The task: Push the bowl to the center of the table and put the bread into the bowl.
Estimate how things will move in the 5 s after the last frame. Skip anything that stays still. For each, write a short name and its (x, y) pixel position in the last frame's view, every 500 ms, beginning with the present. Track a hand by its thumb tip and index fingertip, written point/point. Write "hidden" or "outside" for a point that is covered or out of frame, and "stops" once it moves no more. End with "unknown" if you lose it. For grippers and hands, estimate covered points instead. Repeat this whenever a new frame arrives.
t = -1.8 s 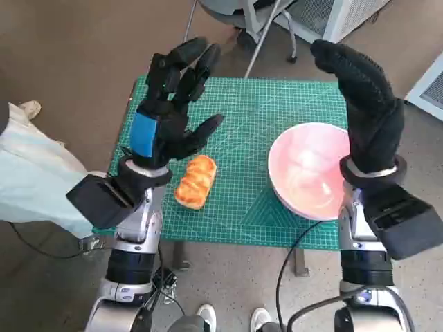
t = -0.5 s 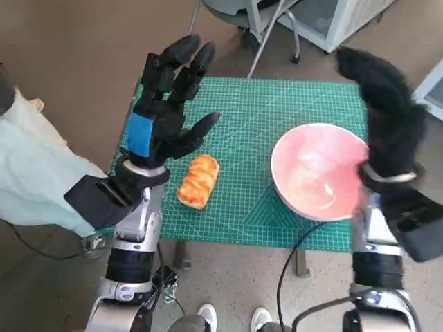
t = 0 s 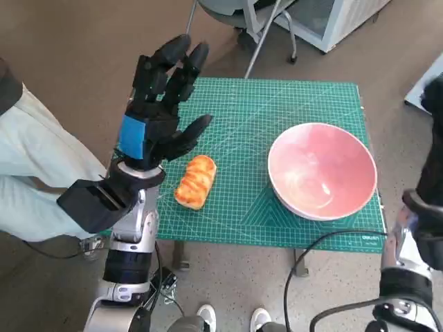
pink bowl: (323, 172) (323, 172) (323, 172) (303, 163) (283, 155) (270, 146) stops
hand on the left: (210, 117)/(188, 37) (210, 120)/(186, 40) (206, 120)/(182, 41) (193, 125)/(167, 47) (181, 130)/(155, 53) (174, 138)/(150, 65) (180, 143)/(160, 78) (198, 154)/(179, 95) (212, 170)/(193, 116) (213, 181)/(199, 131) (212, 183)/(202, 141)
hand on the right: (442, 138)/(431, 85) (442, 163)/(426, 136) (423, 168)/(395, 146) (408, 144)/(378, 126) (392, 121)/(361, 106) (380, 102)/(347, 87) (380, 77)/(346, 61) (378, 81)/(323, 39) (378, 103)/(307, 39) (381, 110)/(309, 41) (381, 113)/(310, 42)

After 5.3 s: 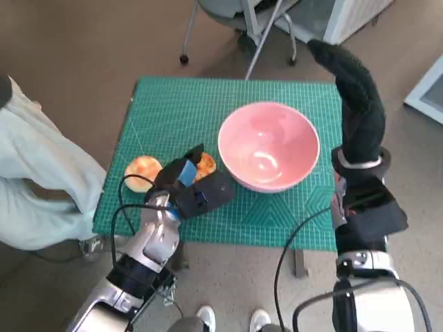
long ridged bread: (195, 180) (184, 166) (167, 149) (170, 110) (228, 100) (255, 123) (258, 146) (270, 152) (273, 155) stops
round bread bun: (144, 174) (144, 174) hidden hidden (135, 169) stops
hand on the left: (211, 182)/(203, 146) (202, 172)/(193, 137) (186, 158)/(176, 122) (190, 128)/(181, 76) (237, 125)/(246, 71) (258, 144)/(282, 105) (254, 154)/(286, 116) (245, 143)/(273, 86) (184, 135)/(200, 69) (136, 153)/(153, 95) (129, 173)/(151, 121)
hand on the right: (381, 114)/(311, 42) (379, 114)/(310, 43) (378, 114)/(309, 44) (377, 116)/(307, 47) (382, 114)/(314, 45) (389, 116)/(320, 46) (392, 116)/(324, 47) (393, 118)/(325, 49) (394, 118)/(326, 49) (394, 118)/(325, 50) (390, 118)/(321, 52)

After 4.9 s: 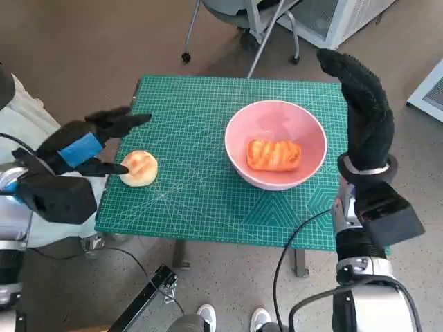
round bread bun: (138, 169) (138, 169) (135, 168) (135, 163) (141, 116) (214, 86) (234, 124) (254, 163) (260, 165) (266, 166) (272, 167)
hand on the left: (127, 170)/(150, 117) (134, 183)/(157, 138) (134, 187)/(156, 151) (137, 179)/(156, 149) (145, 135)/(161, 98) (213, 109)/(236, 66) (234, 133)/(264, 84) (256, 157)/(292, 103) (243, 133)/(256, 69) (230, 109)/(219, 34) (217, 85)/(183, 0)
hand on the right: (390, 118)/(320, 52) (391, 119)/(322, 51) (394, 118)/(323, 49) (397, 118)/(325, 50) (397, 118)/(325, 50) (392, 119)/(321, 53) (392, 118)/(320, 52) (392, 118)/(319, 50) (395, 106)/(319, 40) (397, 95)/(318, 29) (399, 83)/(318, 18)

